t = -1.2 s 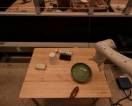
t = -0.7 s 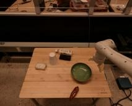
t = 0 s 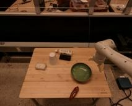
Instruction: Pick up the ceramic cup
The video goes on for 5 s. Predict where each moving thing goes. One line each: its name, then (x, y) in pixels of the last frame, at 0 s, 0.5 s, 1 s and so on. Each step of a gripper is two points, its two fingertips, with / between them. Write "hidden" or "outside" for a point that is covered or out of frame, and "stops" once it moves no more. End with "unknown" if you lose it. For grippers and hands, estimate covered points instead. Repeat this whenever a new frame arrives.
robot's right gripper: (99, 70)/(89, 61) (99, 71)/(89, 61) (93, 65)/(83, 56) (80, 56)/(69, 49) (68, 52)/(56, 45) (62, 53)/(50, 48) (57, 57)/(45, 52) (57, 58)/(46, 54) (57, 59)/(46, 56) (57, 59)/(47, 56) (54, 59)/(51, 58)

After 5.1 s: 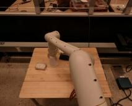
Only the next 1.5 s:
white ceramic cup: (53, 60) (54, 60) (55, 57) (56, 53)
robot's right gripper: (54, 59)/(52, 58) (53, 58)/(52, 58) (54, 54)/(53, 54) (56, 50)/(55, 50)

